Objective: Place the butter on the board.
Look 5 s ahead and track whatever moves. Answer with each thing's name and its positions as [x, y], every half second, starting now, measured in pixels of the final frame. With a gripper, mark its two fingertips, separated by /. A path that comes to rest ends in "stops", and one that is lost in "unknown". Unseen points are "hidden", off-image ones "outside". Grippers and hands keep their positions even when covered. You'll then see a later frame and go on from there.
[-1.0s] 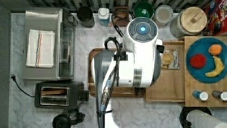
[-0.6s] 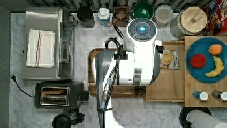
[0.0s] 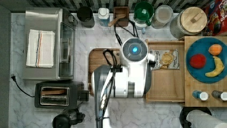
gripper: [128, 66]/[127, 63] [115, 83]/[113, 80] [107, 86]/[106, 83] [104, 82]/[103, 80] [103, 79]/[102, 76] [103, 82]/[102, 79] [104, 88]/[103, 84] [104, 93]/[101, 81] [104, 93]/[100, 79] stops

